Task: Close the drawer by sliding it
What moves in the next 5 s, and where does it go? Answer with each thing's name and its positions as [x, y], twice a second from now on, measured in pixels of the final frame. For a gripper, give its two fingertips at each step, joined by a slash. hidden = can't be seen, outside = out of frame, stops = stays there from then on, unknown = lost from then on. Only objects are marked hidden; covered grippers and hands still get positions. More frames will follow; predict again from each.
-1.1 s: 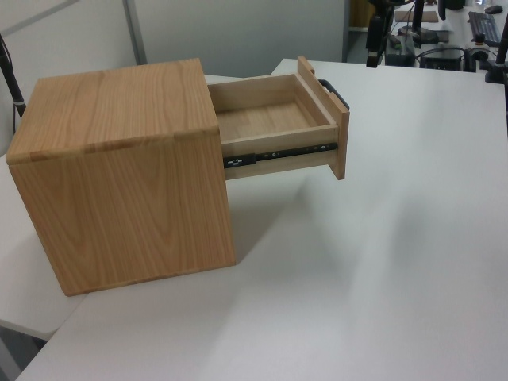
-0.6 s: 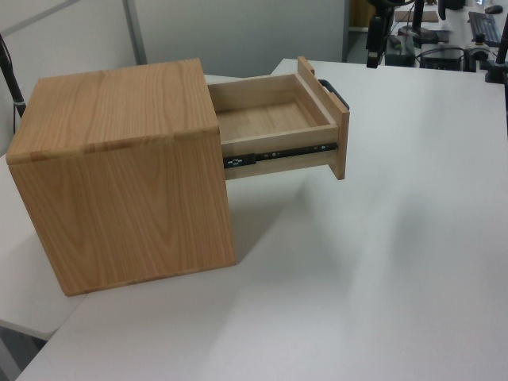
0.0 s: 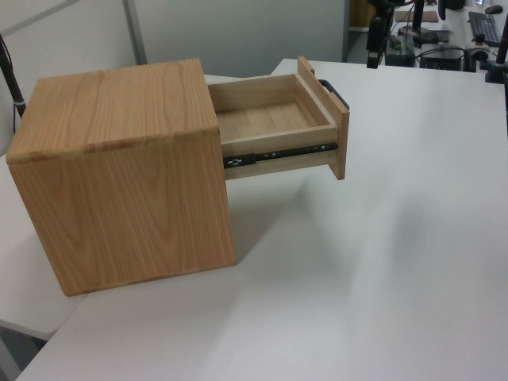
wooden drawer with black handle: [275, 123] [275, 123] [275, 123] [259, 125] [216, 130] [179, 135] [171, 137] stops
gripper: [380, 52]/[372, 68] [377, 58]/[377, 75] [365, 92]/[365, 100] [326, 107]/[326, 107] [280, 106]/[280, 106] [240, 114]/[240, 113] [234, 109]/[233, 109] [297, 95]/[291, 96] [380, 48]/[356, 63] [392, 43]/[379, 61] [387, 43]/[381, 61]

